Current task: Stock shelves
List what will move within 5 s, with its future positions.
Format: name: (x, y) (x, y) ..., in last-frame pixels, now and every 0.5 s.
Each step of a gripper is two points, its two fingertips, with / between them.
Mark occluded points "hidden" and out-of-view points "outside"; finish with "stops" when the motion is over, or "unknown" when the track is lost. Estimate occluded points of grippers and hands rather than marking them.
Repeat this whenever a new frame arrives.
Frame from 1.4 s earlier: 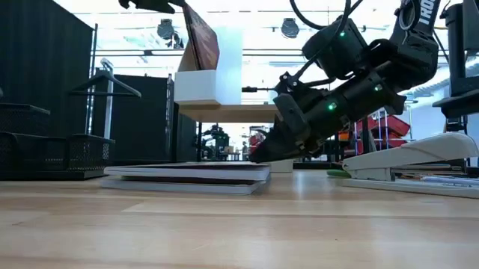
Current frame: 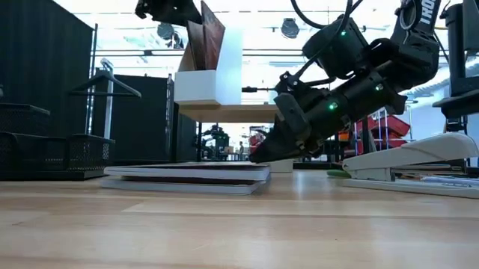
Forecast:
Acadia notebook: (210, 51) (208, 38) (205, 26) (204, 19) hidden hidden hidden (173, 114) (180, 132) (184, 143) (180, 159)
pink landscape notebook: (199, 58) (202, 57) (204, 55) (206, 53) (205, 51) (202, 51) (197, 54) (193, 55) stops
left gripper: (201, 24)/(204, 20) outside outside outside outside outside outside (175, 69)/(171, 68) (184, 96)/(179, 96) (176, 106)/(171, 106) (147, 128)/(141, 127)
right gripper: (249, 158)/(254, 161) (249, 158)/(254, 161) (249, 158)/(254, 161) (248, 144)/(252, 148) (245, 108)/(249, 113) (267, 50)/(271, 55) (279, 32)/(283, 38) (285, 34)/(288, 38) (284, 64)/(288, 68) (284, 117)/(288, 119) (286, 164)/(290, 166)

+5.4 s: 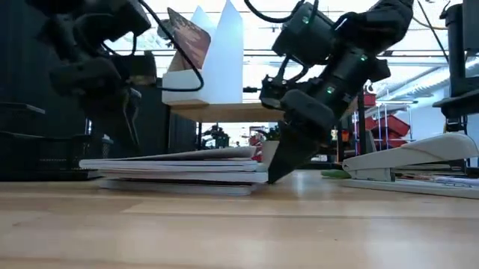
pink landscape notebook: (193, 55) (193, 55) (193, 55) (193, 55) (193, 55) (193, 48) (194, 28) (194, 9) (180, 7) (156, 16) (166, 96)
white magazine holder: (207, 61) (207, 61) (207, 61) (207, 61) (207, 61) (208, 61) (211, 61) (214, 61) (220, 62) (228, 62) (229, 62)
left gripper: (141, 155)/(136, 155) (153, 155)/(150, 155) (167, 91)/(164, 91) (177, 22)/(164, 31) (185, 27)/(172, 33) (190, 30)/(177, 35) outside outside outside outside (170, 49)/(166, 49)
right gripper: (267, 182)/(271, 183) (263, 178)/(267, 179) (274, 128)/(278, 131) (269, 132)/(273, 134) (269, 132)/(273, 135) (269, 130)/(273, 134) (268, 126)/(273, 130) (268, 121)/(273, 126) (278, 121)/(283, 125) (294, 124)/(299, 127) (296, 100)/(301, 105)

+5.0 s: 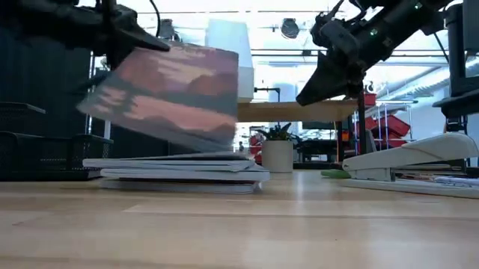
pink landscape notebook: (166, 96) (170, 124) (182, 133) (222, 142) (250, 158) stops
white magazine holder: (229, 62) (229, 62) (229, 62) (229, 62) (229, 62) (228, 58) (226, 52) (253, 31) (304, 46) (359, 71) (375, 103)
left gripper: (170, 49)/(166, 49) (178, 91)/(174, 91) (183, 104)/(179, 105) (160, 120)/(148, 126) (166, 100)/(152, 108) (168, 98)/(155, 105) (168, 98)/(155, 105) (168, 98)/(155, 105) (171, 93)/(161, 101) (176, 88)/(168, 95) (177, 87)/(170, 93)
right gripper: (296, 100)/(301, 105) (296, 101)/(301, 105) (295, 99)/(300, 104) (270, 57)/(281, 65) (239, 44)/(257, 50) (227, 33)/(240, 54) (227, 24)/(240, 48) (256, 4)/(268, 12) (300, 16)/(315, 22) (346, 35)/(364, 46) (360, 71)/(380, 81)

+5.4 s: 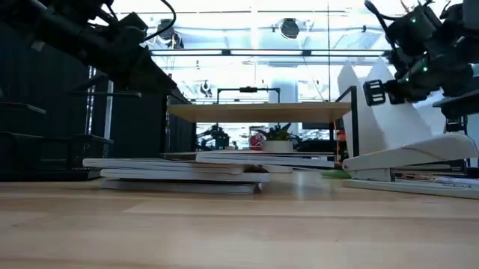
left gripper: (177, 87)/(170, 93) (177, 87)/(170, 93) (177, 87)/(170, 93) (177, 87)/(170, 93) (177, 87)/(170, 93) (169, 69)/(164, 74) (160, 55)/(157, 59) (147, 58)/(144, 61) (134, 61)/(131, 64) (124, 63)/(121, 65) (122, 61)/(119, 64)
right gripper: (367, 94)/(390, 102) (366, 99)/(388, 107) (364, 74)/(381, 81) (361, 47)/(375, 51) (358, 8)/(372, 8) (335, 20)/(343, 22) (319, 31)/(322, 35) (333, 40)/(335, 43) (346, 48)/(349, 52) (359, 56)/(361, 60) (367, 59)/(369, 62)

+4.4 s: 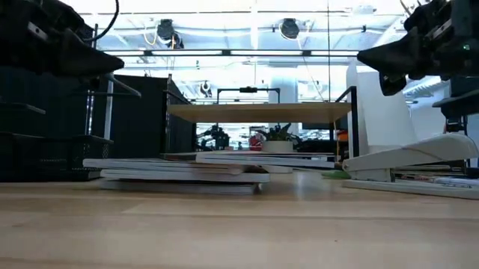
right gripper: (357, 55)/(359, 59) (365, 58)/(367, 62) (373, 61)/(375, 65) stops

